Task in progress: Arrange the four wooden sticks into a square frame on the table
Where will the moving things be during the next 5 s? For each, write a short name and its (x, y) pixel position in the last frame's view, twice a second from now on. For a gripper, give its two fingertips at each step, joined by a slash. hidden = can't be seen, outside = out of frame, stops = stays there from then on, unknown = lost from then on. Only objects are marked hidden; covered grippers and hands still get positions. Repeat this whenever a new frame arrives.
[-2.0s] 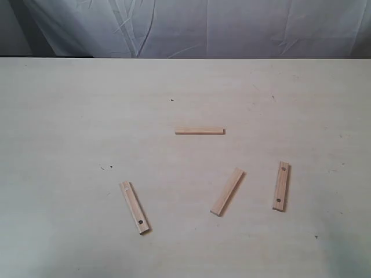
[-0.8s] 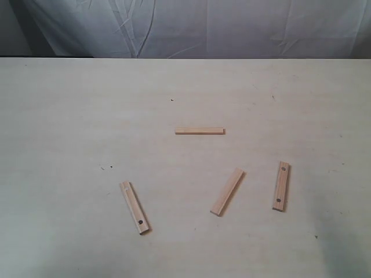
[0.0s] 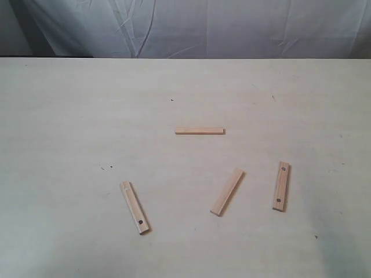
robot's left gripper: outside outside outside outside outside outside outside (9, 129)/(9, 129) (137, 142)/(137, 142) (212, 171)/(226, 181) (216, 183)/(236, 195)

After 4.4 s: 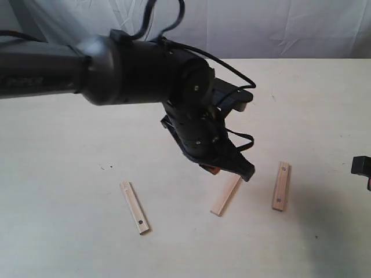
plain wooden stick: (227, 192) (227, 192) (227, 192) (221, 188) (178, 127) (178, 137) (179, 144) (180, 149) stops
robot's left gripper: (211, 167)/(218, 171) (214, 185)/(234, 197) (217, 187)/(236, 199) (216, 188)/(226, 195) (176, 129)/(187, 130) (176, 145)/(187, 145) (174, 150)/(192, 150) (133, 80)/(134, 80) (93, 41)/(94, 41) (32, 36)/(32, 36) (1, 37)/(1, 37)
robot's right gripper: outside outside outside outside outside outside outside (357, 167)/(357, 167) (267, 163)/(267, 163) (273, 174)/(287, 176) (275, 176)/(295, 181)

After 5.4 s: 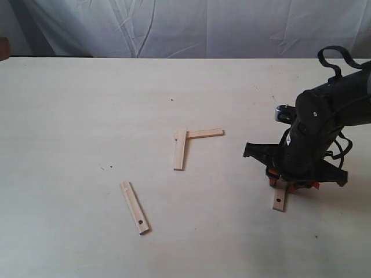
wooden stick with two dots: (281, 186) (264, 155) (245, 132) (224, 140) (218, 145) stops
wooden stick with two dots: (134, 207) (134, 207) (134, 207) (134, 207) (134, 207) (134, 207) (134, 207) (134, 207) (134, 207) (148, 178) (197, 129)
robot's left gripper: (5, 49)/(5, 49) (5, 50)/(5, 50) (5, 50)/(5, 50) (5, 50)/(5, 50) (3, 50)/(4, 50) (2, 49)/(2, 49) outside outside outside stops
robot's right gripper: (271, 183)/(290, 189) (275, 186)/(288, 189) (236, 125)/(248, 126) (212, 141)/(223, 141) (209, 146)/(223, 146) (195, 133)/(211, 133) (134, 179)/(152, 173) (113, 204)/(138, 191) (122, 213)/(144, 199) (138, 199)/(149, 190) (194, 137)/(198, 128)

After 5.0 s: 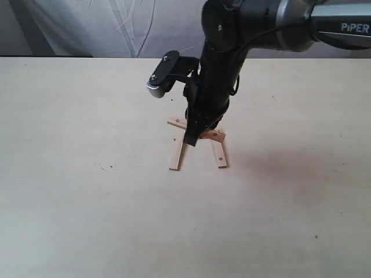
wooden stick with two dots: (197, 129) (202, 145) (195, 159) stops
robot's right gripper: (194, 137)/(198, 128) (202, 152)/(204, 143) (196, 165)/(196, 155) (199, 163)/(199, 153) (194, 144)/(198, 132) (252, 93)/(252, 92) (312, 111)/(312, 111) (317, 112)/(317, 112) outside outside outside

